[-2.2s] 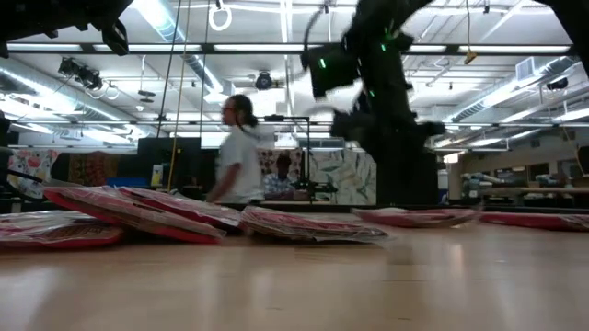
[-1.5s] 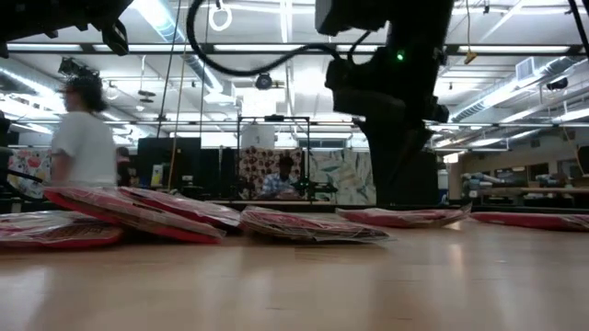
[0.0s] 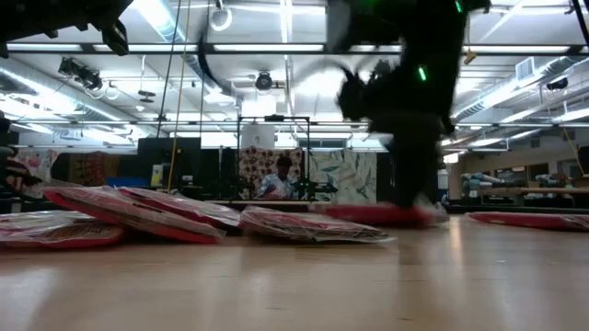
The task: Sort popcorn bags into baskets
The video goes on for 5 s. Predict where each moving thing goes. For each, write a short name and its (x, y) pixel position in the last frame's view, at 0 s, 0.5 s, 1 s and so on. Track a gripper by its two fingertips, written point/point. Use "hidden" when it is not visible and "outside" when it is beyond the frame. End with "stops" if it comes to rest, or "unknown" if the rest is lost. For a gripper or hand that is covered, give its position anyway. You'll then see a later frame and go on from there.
red popcorn bag: (382, 215) (451, 158) (509, 191) (526, 258) (526, 258) (526, 258) (545, 260) (557, 246) (507, 201) (421, 143) (431, 86)
robot's right gripper: (402, 205)/(402, 205) (412, 78)/(412, 78) outside (481, 57)/(483, 61) (427, 194)/(433, 200) (405, 226)/(419, 223) (453, 276)/(456, 267) (443, 225)/(443, 225) (396, 140)/(396, 140) (378, 57)/(378, 57) outside

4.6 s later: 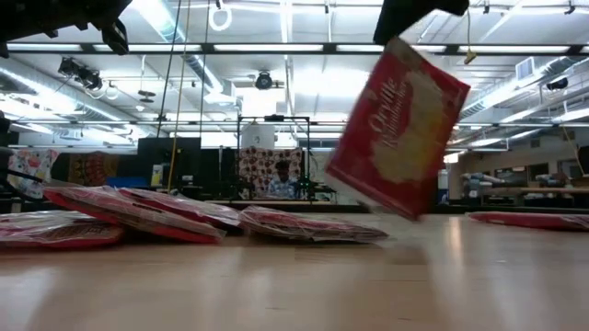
red popcorn bag: (398, 129) (439, 75) (523, 51) hidden hidden hidden hidden hidden hidden hidden hidden
green plastic basket: hidden hidden hidden hidden hidden hidden (566, 122) (545, 133) (541, 135) stops
robot's right gripper: (379, 43)/(379, 43) outside outside outside outside outside outside outside outside (558, 70)/(574, 78) (430, 46)/(441, 61)

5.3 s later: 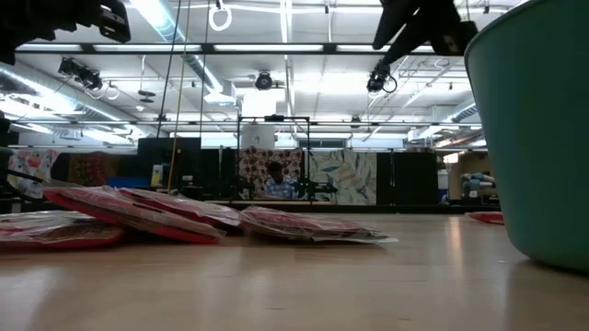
red popcorn bag: (311, 226) (311, 226) (311, 226) (325, 228) (329, 229) (329, 229) (329, 229) (330, 228) (334, 226) (334, 219) (327, 192)
red popcorn bag: (184, 209) (184, 209) (184, 209) (194, 210) (210, 214) (210, 214) (210, 214) (211, 215) (212, 215) (215, 216) (221, 216)
robot's left gripper: outside outside outside (130, 5)/(127, 3) (130, 7)/(127, 5) (130, 9)/(127, 6) stops
robot's right gripper: (375, 50)/(385, 63) (346, 104)/(353, 110) (271, 161)/(276, 164) (244, 211)/(256, 214) (265, 218)/(271, 218) (227, 176)/(237, 179) (258, 191)/(270, 195) (301, 189)/(302, 190) (323, 222)/(323, 220) (322, 211)/(322, 211) (317, 157)/(317, 157)

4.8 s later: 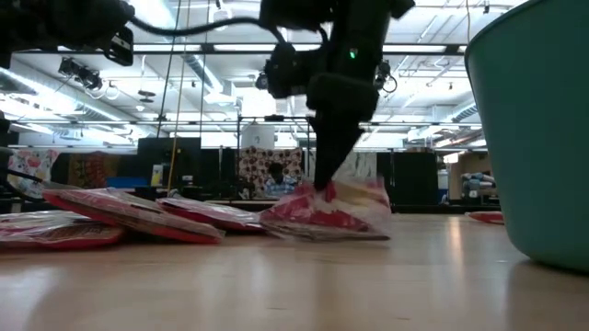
red popcorn bag: (329, 211) (326, 164) (328, 214) (329, 221) (328, 216) (327, 210) (337, 190) (390, 112) (433, 51) hidden hidden
red popcorn bag: (217, 216) (225, 217) (227, 217) (227, 217) stops
robot's right gripper: (318, 185)/(318, 185) (316, 127)/(316, 127) (318, 103)/(318, 103) (324, 165)/(332, 165) (339, 221)/(348, 213) (344, 228)/(345, 226) (337, 185)/(337, 185) (337, 125)/(337, 125) (471, 25)/(471, 25) outside outside

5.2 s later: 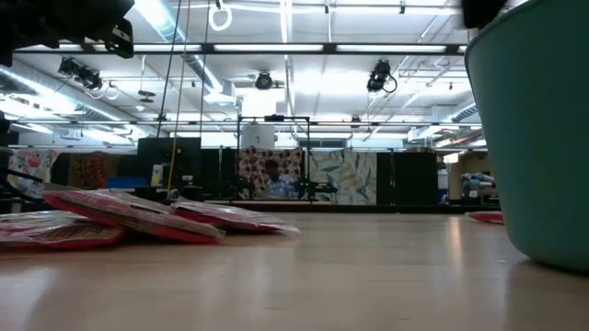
red popcorn bag: (232, 217) (232, 217) (232, 217) (232, 217) (232, 217) (232, 217) (232, 217) (232, 217) (251, 216) (258, 195) (265, 173)
red popcorn bag: (133, 216) (133, 216) (133, 216) (133, 216) (133, 216) (133, 216) (133, 216) (133, 216) (134, 217) (140, 218) (145, 219)
robot's left gripper: (132, 1)/outside outside (173, 60)/(171, 58) (184, 79)/(183, 77) (172, 77)/(171, 75) (185, 131)/(184, 129) (172, 195)/(178, 183) (186, 213)/(195, 197) (195, 214)/(197, 208) (217, 181)/(217, 181) (233, 118)/(233, 118)
robot's right gripper: (471, 32)/(484, 39) (298, 68)/(311, 73) (270, 124)/(276, 121) (247, 156)/(253, 155) (228, 135)/(237, 136) (246, 120)/(257, 118) (260, 141)/(266, 134) (249, 151)/(252, 145) (245, 153)/(248, 147) (248, 155)/(249, 149) (255, 83)/(257, 83)

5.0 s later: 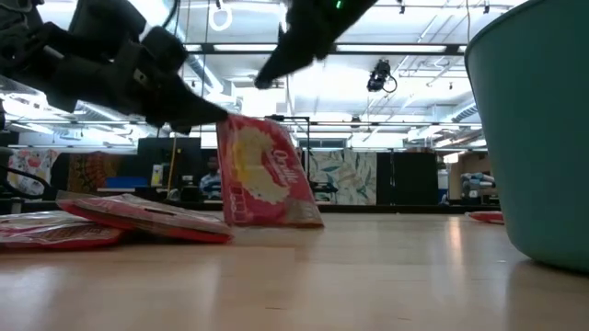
red popcorn bag: (265, 173) (264, 140) (264, 117) (281, 115) (337, 79) (436, 45) (539, 19) hidden hidden hidden hidden
robot's left gripper: (233, 118)/(233, 118) (236, 73)/(236, 73) (235, 46)/(235, 46) (235, 39)/(233, 33) (223, 33)/(219, 22) (176, 8)/outside outside outside outside stops
robot's right gripper: (255, 83)/(257, 83) (264, 74)/(265, 75) (269, 83)/(268, 85) (285, 88)/(284, 88) (341, 55)/(340, 57) (436, 22)/(434, 26) outside outside outside outside outside

